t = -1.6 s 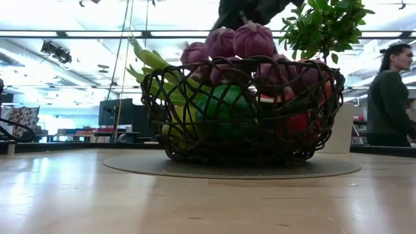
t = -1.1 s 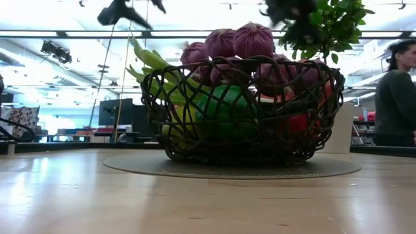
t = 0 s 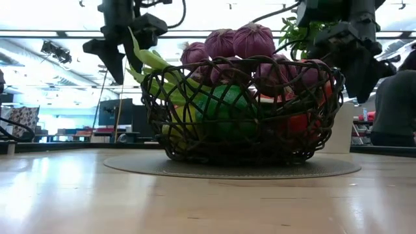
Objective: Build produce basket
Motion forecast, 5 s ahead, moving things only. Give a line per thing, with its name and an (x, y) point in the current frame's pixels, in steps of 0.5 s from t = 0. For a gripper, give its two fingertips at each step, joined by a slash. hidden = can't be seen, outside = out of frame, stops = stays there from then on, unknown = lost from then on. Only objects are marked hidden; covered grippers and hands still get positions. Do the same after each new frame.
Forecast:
dark wicker basket: (242, 112) (242, 112) (242, 112) (233, 111) (227, 110) (224, 111) (220, 113) (217, 112) (220, 113) (221, 113) (216, 112)
round gray placemat: (233, 165) (233, 165) (233, 165) (223, 166) (219, 166) (220, 166) (221, 166) (221, 168) (221, 168) (221, 168) (216, 168)
purple onion bunch: (229, 55) (229, 55) (229, 55) (221, 55) (216, 53) (212, 50) (206, 48) (200, 43) (208, 46) (215, 57) (214, 64)
corn with light green husk: (169, 79) (169, 79) (169, 79) (159, 78) (152, 77) (146, 74) (140, 69) (131, 67) (136, 66) (144, 75) (145, 82)
green bell pepper: (226, 113) (226, 113) (226, 113) (216, 113) (211, 112) (206, 113) (198, 114) (196, 113) (201, 113) (197, 114) (189, 114)
robot's left gripper: (121, 84)/(137, 80) (120, 93)/(125, 92) (122, 109)/(122, 109) (143, 112)/(144, 112) (135, 112)/(136, 112) (137, 100)/(138, 99) (132, 91)/(133, 91) (126, 87)/(127, 87) (127, 87)/(129, 86) (130, 99)/(134, 97) (114, 98)/(117, 96)
robot's right gripper: (354, 97)/(362, 102) (358, 106)/(360, 107) (340, 105)/(340, 105) (330, 109)/(330, 109) (318, 116)/(318, 116) (312, 100)/(312, 101) (310, 94)/(310, 94) (311, 85)/(311, 85) (311, 92)/(312, 94) (310, 104)/(316, 108) (327, 106)/(330, 108)

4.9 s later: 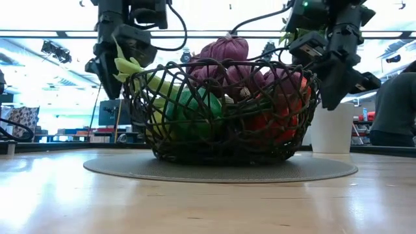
dark wicker basket: (221, 113) (204, 111) (187, 109) (174, 110) (174, 110) (192, 110) (210, 109) (220, 107) stops
round gray placemat: (221, 168) (201, 168) (181, 169) (160, 169) (160, 169) (182, 170) (204, 171) (213, 171) (215, 171) (216, 171) (219, 171)
purple onion bunch: (219, 65) (201, 60) (183, 56) (179, 62) (178, 62) (192, 62) (205, 61) (212, 59) (209, 62) stops
corn with light green husk: (150, 83) (131, 82) (113, 82) (101, 78) (101, 78) (116, 80) (130, 82) (139, 79) (138, 83) stops
green bell pepper: (194, 114) (175, 112) (156, 110) (134, 112) (134, 112) (147, 112) (160, 111) (166, 109) stops
robot's left gripper: (114, 99)/(117, 98) (134, 95)/(138, 92) (150, 79)/(154, 74) (155, 54)/(158, 50) (96, 83)/(101, 83) (107, 100)/(122, 95) (100, 91)/(113, 84) (101, 83)/(114, 74) (120, 82)/(134, 74) (119, 105)/(133, 101) (118, 114)/(132, 111)
robot's right gripper: (327, 107)/(330, 109) (309, 102)/(309, 102) (293, 84)/(293, 84) (291, 79)/(293, 80) (285, 74)/(297, 88) (285, 73)/(298, 89) (289, 70)/(304, 86) (298, 71)/(314, 86) (316, 73)/(331, 85) (311, 81)/(326, 92) (308, 85)/(324, 95)

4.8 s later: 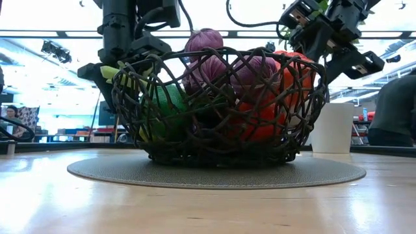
dark wicker basket: (220, 109) (224, 109) (225, 110) (222, 79) (220, 72) (213, 77) (223, 88) (223, 99) (222, 96) (222, 102) (223, 104)
purple onion bunch: (207, 63) (210, 63) (209, 64) (205, 36) (198, 23) (188, 30) (197, 40) (198, 52) (201, 47) (197, 56) (199, 58)
corn with light green husk: (136, 84) (140, 84) (143, 86) (138, 61) (129, 53) (122, 57) (129, 71) (133, 77) (131, 74) (130, 81) (134, 82)
green bell pepper: (165, 112) (170, 112) (168, 112) (162, 87) (157, 77) (148, 84) (159, 98) (162, 104) (161, 101) (157, 110) (161, 110)
robot's left gripper: (116, 114)/(131, 111) (122, 114)/(136, 110) (130, 113)/(134, 112) (131, 94)/(134, 92) (119, 89)/(123, 87) (116, 92)/(120, 90) (123, 104)/(127, 102) (125, 105)/(128, 104) (122, 106)/(129, 103) (117, 108)/(131, 103) (122, 110)/(136, 104)
robot's right gripper: (307, 76)/(322, 88) (305, 105)/(320, 114) (310, 115)/(314, 117) (308, 93)/(313, 97) (314, 84)/(320, 88) (311, 94)/(317, 99) (320, 100)/(326, 104) (318, 103)/(323, 107) (316, 103)/(323, 108) (316, 99)/(330, 110) (309, 105)/(322, 115)

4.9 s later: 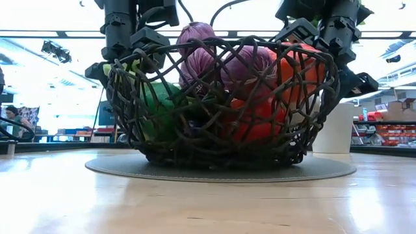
robot's left gripper: (121, 109)/(135, 104) (120, 109)/(134, 103) (121, 99)/(137, 90) (132, 75)/(145, 63) (136, 51)/(139, 43) outside outside outside outside outside (115, 27)/(115, 27)
robot's right gripper: (310, 105)/(324, 114) (309, 107)/(322, 116) (304, 87)/(316, 97) (304, 68)/(317, 82) (314, 40)/(317, 57) (312, 33)/(312, 35) (304, 9)/(304, 10) (314, 5)/(314, 6) (328, 12)/(328, 13) (322, 24)/(322, 24) (321, 66)/(321, 66)

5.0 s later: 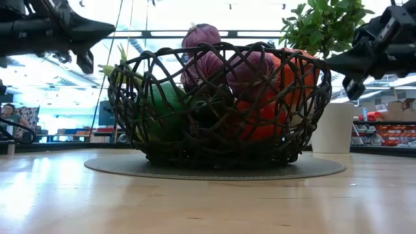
robot's left gripper: (115, 27)/(115, 27) (116, 62)/(115, 61) (114, 71)/(114, 70) (115, 67)/(114, 67) (114, 48)/(113, 47) stops

